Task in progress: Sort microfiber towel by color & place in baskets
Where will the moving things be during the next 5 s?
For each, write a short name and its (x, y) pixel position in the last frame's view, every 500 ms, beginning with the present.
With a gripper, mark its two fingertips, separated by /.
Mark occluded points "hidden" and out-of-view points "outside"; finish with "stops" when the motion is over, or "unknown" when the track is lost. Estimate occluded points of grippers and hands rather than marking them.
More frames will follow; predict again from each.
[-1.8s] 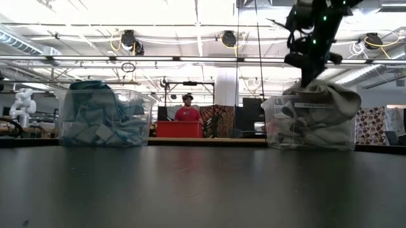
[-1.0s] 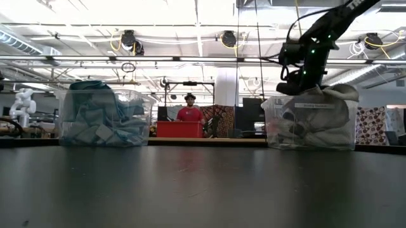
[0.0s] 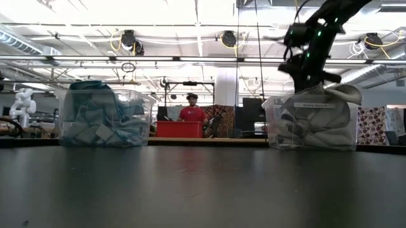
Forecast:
robot's right gripper: (296, 103)/(302, 104) (290, 63)/(301, 68) (285, 39)/(292, 48) (301, 38)/(308, 47) (322, 52)/(330, 59) (323, 45)/(329, 54) (323, 14)/(327, 27) outside/(338, 6) outside outside outside

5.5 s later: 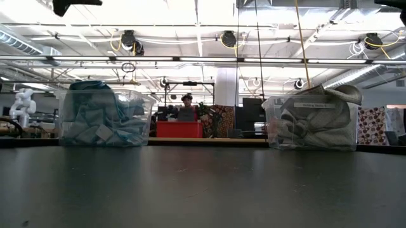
robot's left gripper: (103, 3)/outside (96, 24)/(96, 15) (95, 38)/(96, 29) (97, 42)/(97, 33) (96, 45)/(97, 36) (94, 50)/(95, 41) (90, 58)/(91, 50) stops
robot's right gripper: outside outside/(353, 10) outside/(331, 19) outside/(327, 21) (321, 23)/(316, 43) (316, 41)/(312, 61) (312, 61)/(310, 80) (327, 53)/(319, 76) (327, 58)/(320, 81) (314, 66)/(311, 86) (314, 66)/(311, 86)

